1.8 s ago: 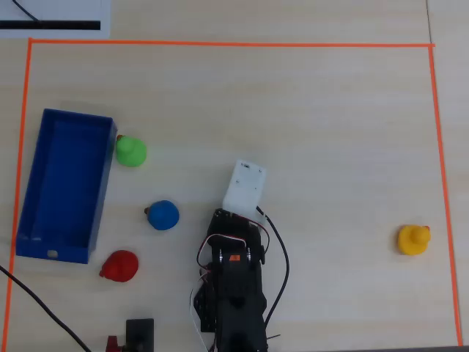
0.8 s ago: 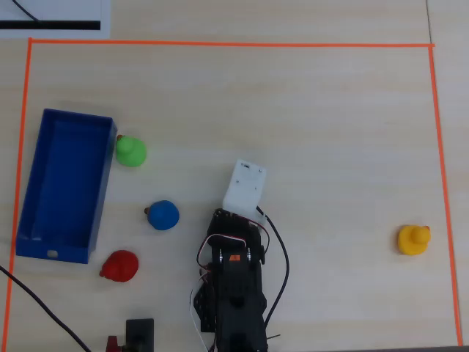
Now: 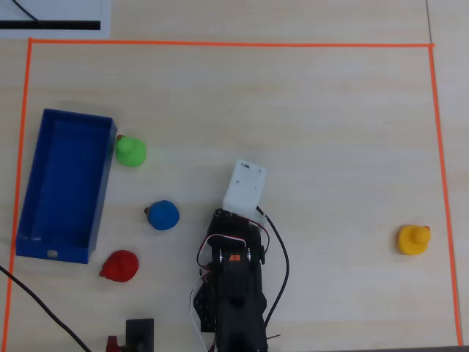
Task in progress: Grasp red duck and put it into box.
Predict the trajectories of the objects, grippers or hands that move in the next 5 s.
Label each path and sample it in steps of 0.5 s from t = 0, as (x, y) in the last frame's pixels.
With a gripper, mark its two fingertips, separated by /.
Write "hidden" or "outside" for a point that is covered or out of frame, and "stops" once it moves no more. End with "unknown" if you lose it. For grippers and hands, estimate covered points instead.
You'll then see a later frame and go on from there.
gripper: (231, 216)/(227, 214) (231, 216)/(227, 214) (232, 216)/(231, 216) (236, 193)/(233, 192) (217, 185)/(190, 177) (146, 209)/(113, 215) (116, 244)/(83, 263) (126, 247)/(97, 270) (123, 260)/(96, 288) (110, 257)/(82, 285) (120, 251)/(93, 277)

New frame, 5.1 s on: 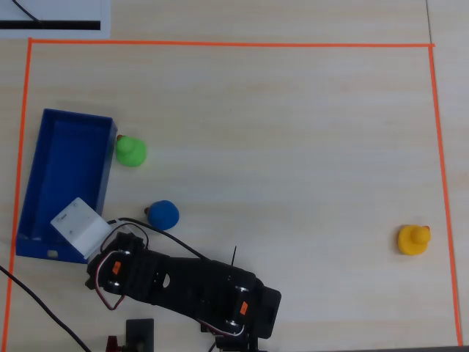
red rubber duck: hidden hidden hidden hidden (89, 224) (63, 191) (68, 156) (72, 161) stops
gripper: (120, 252)/(93, 278) (130, 253)/(102, 277) (130, 257)/(102, 280) (127, 258)/(122, 262) (95, 224)/(89, 227) (51, 184)/(44, 185) (65, 154)/(52, 154) (89, 130)/(88, 130) (200, 125)/(200, 125) (219, 176)/(219, 176) (223, 218)/(223, 218)

